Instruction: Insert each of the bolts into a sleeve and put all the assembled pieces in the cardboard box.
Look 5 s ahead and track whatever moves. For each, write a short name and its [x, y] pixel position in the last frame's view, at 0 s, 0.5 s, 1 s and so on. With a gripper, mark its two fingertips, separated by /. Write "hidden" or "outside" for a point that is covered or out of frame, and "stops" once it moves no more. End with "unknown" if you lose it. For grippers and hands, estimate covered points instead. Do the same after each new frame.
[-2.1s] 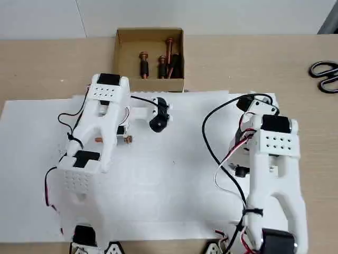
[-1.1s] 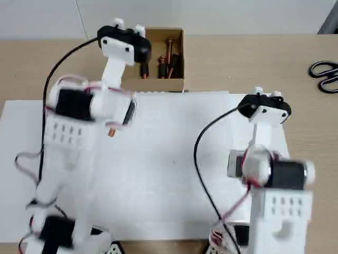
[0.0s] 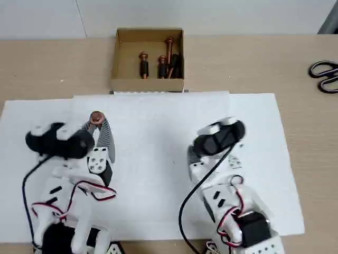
copper bolt: [99, 126] [104, 129] [117, 135] [132, 145] [142, 151] [140, 151] [138, 149] [140, 148] [141, 148] [143, 152] [145, 160]
black sleeve: hidden [156, 163] [155, 164] [153, 166] [151, 167] [150, 166] [150, 166] [150, 166] [150, 166] [151, 166] hidden
left gripper: [92, 120]/[103, 120] [94, 124]/[105, 120] [106, 130]/[116, 125] [121, 137]/[131, 133] [131, 141]/[142, 139] [129, 140]/[140, 138] [128, 139]/[139, 136] [129, 137]/[140, 135] [130, 137]/[142, 135] [132, 143]/[143, 141] [136, 153]/[148, 153]
right gripper: [191, 148]/[204, 144] [162, 158]/[173, 151] [150, 167]/[160, 157] [148, 168]/[157, 157] stops

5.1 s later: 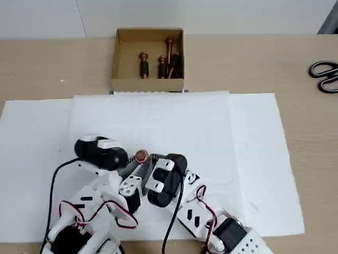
copper bolt: [145, 162] [148, 165] [149, 166] [152, 166] [167, 156] [186, 144] [200, 129] [197, 97] [180, 43] [167, 39] [158, 51]
black sleeve: hidden hidden hidden hidden hidden hidden [199, 130] [196, 98] [181, 44] [166, 39] [157, 51]
left gripper: [137, 157]/[149, 157] [140, 160]/[152, 162] [142, 162]/[153, 165] [139, 159]/[156, 167] [119, 158]/[134, 163] [95, 157]/[106, 158] [85, 157]/[93, 156] [93, 157]/[101, 157] [96, 155]/[104, 155] stops
right gripper: [146, 168]/[154, 156] [145, 169]/[154, 157] [145, 168]/[155, 156] [146, 167]/[156, 155] [161, 155]/[172, 146] [179, 140]/[192, 135] [192, 125]/[206, 122] [189, 94]/[203, 92] [173, 43]/[185, 40] [160, 39]/[172, 36] [153, 48]/[166, 45]

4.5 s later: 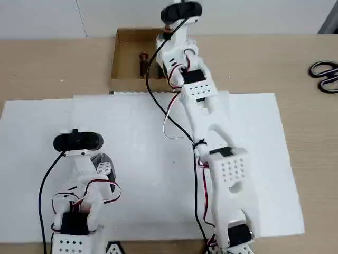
copper bolt: [167, 39] [158, 51] [151, 57] [146, 58] [141, 57] stops
black sleeve: [166, 39] [157, 51] [151, 58] [145, 59] [140, 58] stops
copper bolt with black sleeve: [144, 66] [144, 66] [137, 66] [126, 66] [121, 66] stops
right gripper: [160, 39]/[172, 36] [153, 48]/[166, 45] [155, 54]/[170, 50] [163, 56]/[179, 54] [172, 56]/[187, 54] [188, 55]/[202, 53] [220, 69]/[233, 69] [224, 117]/[237, 117] [224, 152]/[235, 152] [226, 163]/[235, 163] [227, 165]/[235, 165]

